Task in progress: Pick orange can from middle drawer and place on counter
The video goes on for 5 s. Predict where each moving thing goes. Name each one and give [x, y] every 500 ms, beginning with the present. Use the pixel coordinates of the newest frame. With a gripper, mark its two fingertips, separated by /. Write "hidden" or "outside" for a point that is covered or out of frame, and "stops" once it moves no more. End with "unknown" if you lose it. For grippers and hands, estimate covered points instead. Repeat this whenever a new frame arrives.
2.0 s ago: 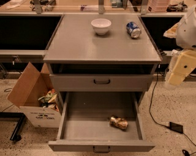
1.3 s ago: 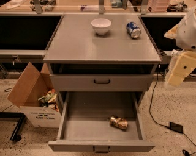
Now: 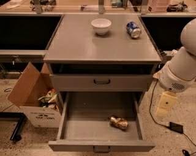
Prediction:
cream two-finger robot gripper: [158, 119]/[153, 76] [148, 122]/[145, 83] [136, 127]/[133, 90] [126, 131]/[123, 96] [122, 135]/[118, 101] [122, 134]/[119, 101] [123, 131]/[123, 100] [124, 131]/[124, 102] [124, 130]/[124, 106] [122, 129]/[123, 110] [120, 128]/[122, 115]

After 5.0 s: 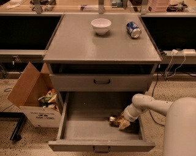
crumpled orange can: [118, 121] [119, 118] [120, 117] [120, 115] [121, 113] [120, 110] [120, 108] [123, 100] [124, 91] [125, 77] [126, 64]
cream two-finger robot gripper: [120, 128]/[122, 115] [121, 126]/[122, 113] [123, 124]/[122, 111] [123, 123]/[122, 110] [125, 122]/[123, 107] [124, 119]/[122, 103] [123, 116]/[122, 100] [125, 110]/[124, 93] [126, 100]/[125, 84] [127, 87]/[128, 71] [128, 74]/[130, 58]

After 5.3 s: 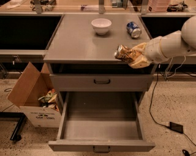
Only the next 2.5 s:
crumpled orange can: [127, 55] [125, 47] [123, 42] [121, 39] [120, 39] [118, 41]
cream two-finger robot gripper: [129, 65]/[132, 49] [127, 57]/[130, 41] [125, 52]/[129, 37] [123, 50]/[127, 35] [122, 49]/[127, 35] [122, 53]/[128, 32]

